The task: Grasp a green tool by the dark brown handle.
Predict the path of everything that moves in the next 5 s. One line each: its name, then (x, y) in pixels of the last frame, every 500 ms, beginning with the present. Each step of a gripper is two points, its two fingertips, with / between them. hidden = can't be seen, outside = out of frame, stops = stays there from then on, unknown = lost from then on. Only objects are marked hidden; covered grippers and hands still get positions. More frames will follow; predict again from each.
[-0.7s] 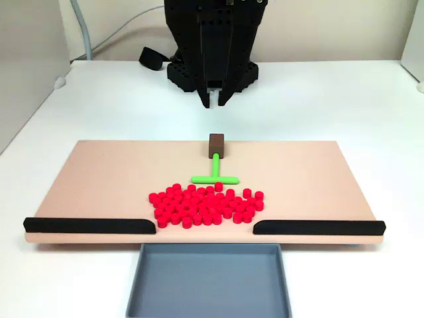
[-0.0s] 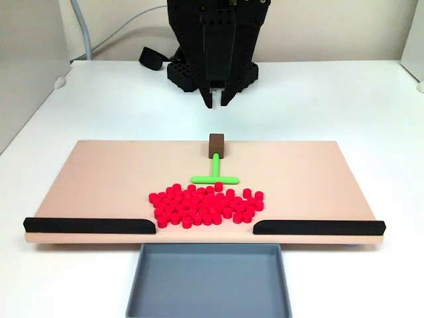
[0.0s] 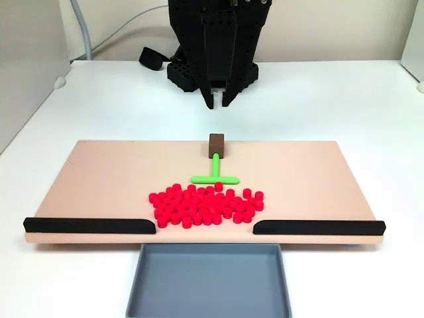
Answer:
black gripper: (212, 109)/(225, 107) (213, 108)/(225, 106) (214, 106)/(226, 104) (215, 105)/(227, 103) (210, 110)/(222, 108) (205, 115)/(217, 113) (203, 119)/(247, 119) (192, 129)/(238, 130) (197, 137)/(240, 137) (200, 142)/(238, 142) (200, 145)/(234, 145)

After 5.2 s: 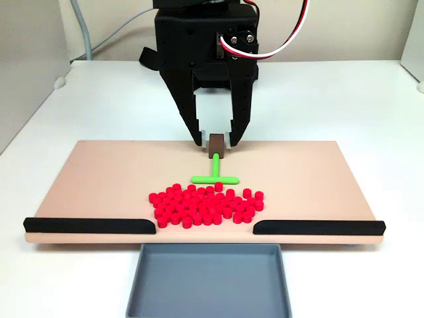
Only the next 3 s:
green T-shaped tool with brown handle: (216, 162) (216, 162) (219, 162) (222, 143) (222, 121) (211, 120) (209, 120)
black gripper: (201, 146)/(232, 146) (203, 146)/(228, 146) (206, 146)/(232, 146) (208, 129)/(234, 129) (206, 108)/(234, 107) (196, 107)/(224, 107) (195, 107)/(222, 106)

